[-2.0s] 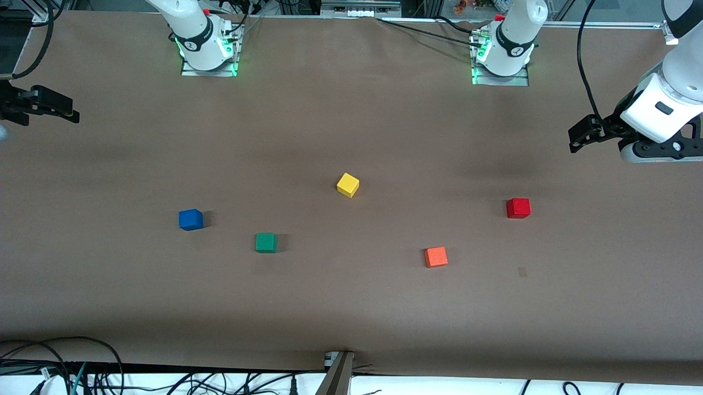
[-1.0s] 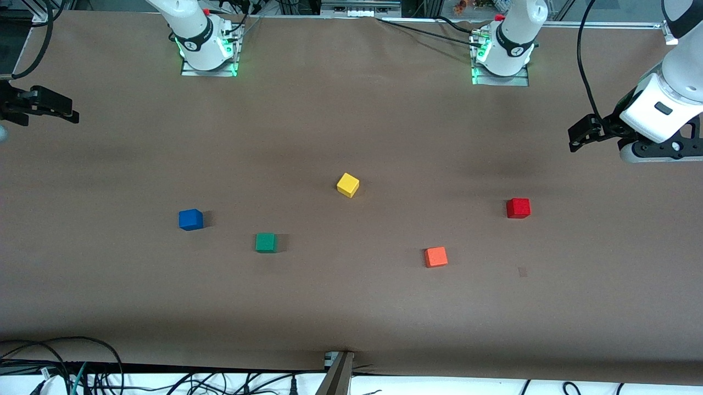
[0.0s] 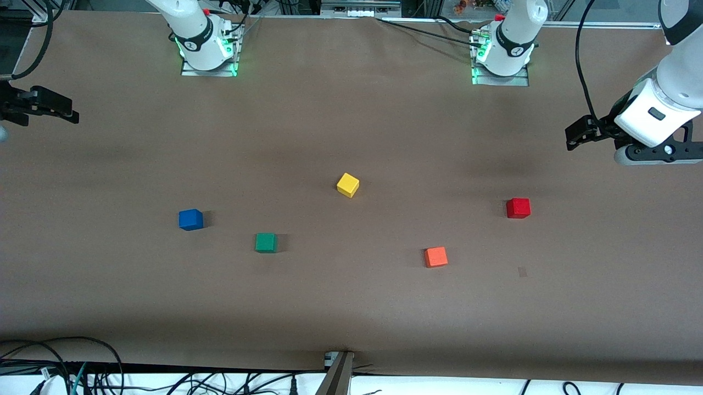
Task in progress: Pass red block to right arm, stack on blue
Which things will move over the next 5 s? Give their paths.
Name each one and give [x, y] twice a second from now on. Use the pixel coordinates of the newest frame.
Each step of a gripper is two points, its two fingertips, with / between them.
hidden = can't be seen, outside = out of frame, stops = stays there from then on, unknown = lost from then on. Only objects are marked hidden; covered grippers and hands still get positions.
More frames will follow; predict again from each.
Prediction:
red block: [518, 208] [518, 208] [518, 208] [518, 208] [518, 208] [518, 208] [518, 209] [516, 211] [513, 216] [510, 218] [504, 215]
robot's left gripper: [569, 146]/[613, 145] [562, 153]/[604, 152] [548, 169]/[587, 168] [517, 190]/[550, 192] [503, 206]/[532, 208] [502, 210]/[531, 212] [504, 209]/[529, 211] [505, 211]/[522, 212] [498, 213]/[515, 218] [500, 216]/[518, 221] [495, 211]/[511, 218]
robot's right gripper: [29, 121]/[75, 119] [29, 121]/[75, 119] [29, 122]/[75, 119] [29, 122]/[75, 119] [31, 123]/[77, 120] [41, 130]/[85, 127] [48, 135]/[91, 132] [50, 136]/[93, 132] [77, 139]/[115, 133] [155, 159]/[178, 150] [179, 168]/[198, 161]

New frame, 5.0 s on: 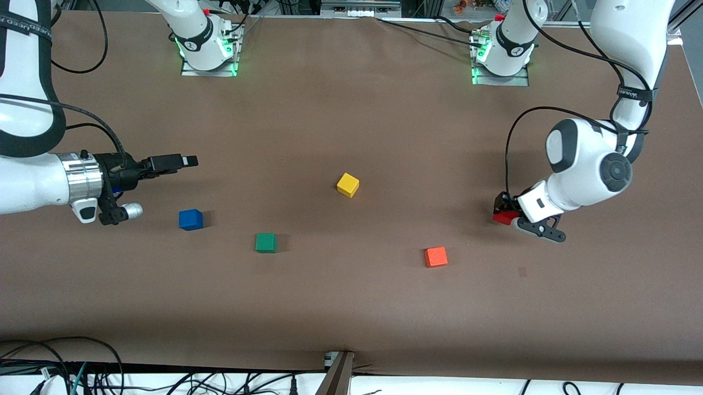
red block: [505, 215] [489, 215] [438, 206] [362, 193] [326, 183] [306, 182] [298, 184] [295, 184] [295, 184] [288, 185] [259, 190]
robot's left gripper: [495, 211]/[511, 217] [478, 208]/[489, 220] [430, 195]/[435, 213] [356, 183]/[358, 203] [322, 175]/[326, 196] [295, 171]/[300, 192] [290, 174]/[295, 195] [289, 175]/[294, 196] [290, 172]/[298, 203] [290, 170]/[300, 205] [304, 167]/[316, 203]
robot's right gripper: [177, 167]/[196, 160] [202, 173]/[218, 167] [229, 180]/[240, 177] [254, 183]/[260, 183] [272, 183]/[271, 184] [290, 184]/[289, 186] [293, 183]/[291, 185] [297, 184]/[296, 186] [297, 184]/[296, 185] [289, 186]/[288, 186] [267, 192]/[269, 191]

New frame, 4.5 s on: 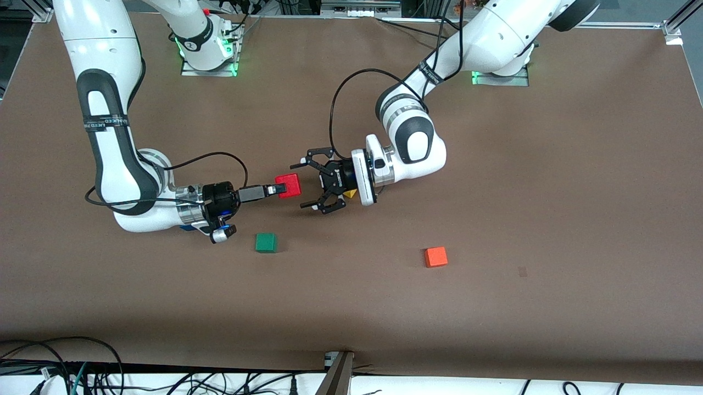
red block: [288, 185] [258, 190] [228, 194] [199, 201] [183, 214] [175, 217] [173, 216] [178, 215] stops
robot's left gripper: [290, 169]/[300, 205] [304, 167]/[317, 203] [317, 171]/[329, 206] [324, 171]/[336, 205] [325, 165]/[340, 198] [339, 152]/[353, 184] [371, 131]/[391, 161] [430, 135]/[464, 151] [498, 131]/[543, 138] [591, 160]/[635, 155] [588, 129]/[635, 131]
robot's right gripper: [288, 186]/[287, 186] [266, 193]/[269, 191] [226, 198]/[235, 194] [183, 208]/[198, 202] [169, 221]/[186, 215] [162, 224]/[180, 218] [163, 221]/[181, 215] [169, 218]/[187, 212] stops

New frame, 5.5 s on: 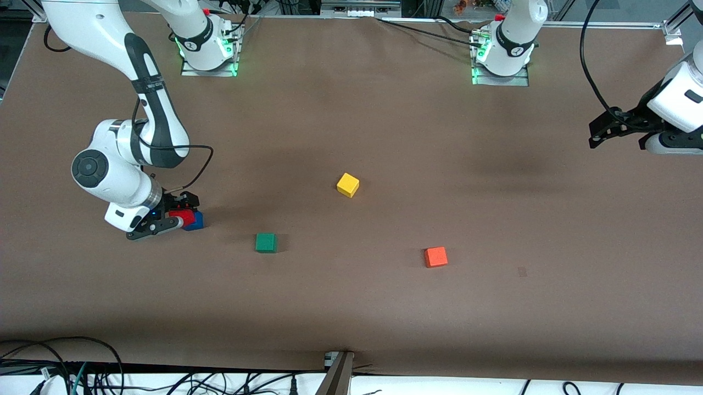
robot's right gripper: [164, 219]/[194, 210] [162, 218]/[192, 208] [144, 213]/[176, 202] [108, 200]/[143, 190] [70, 176]/[111, 165] [58, 171]/[100, 160] [56, 167]/[99, 159] [47, 148]/[93, 142] [24, 121]/[73, 117] [29, 100]/[78, 95] [31, 97]/[79, 94]

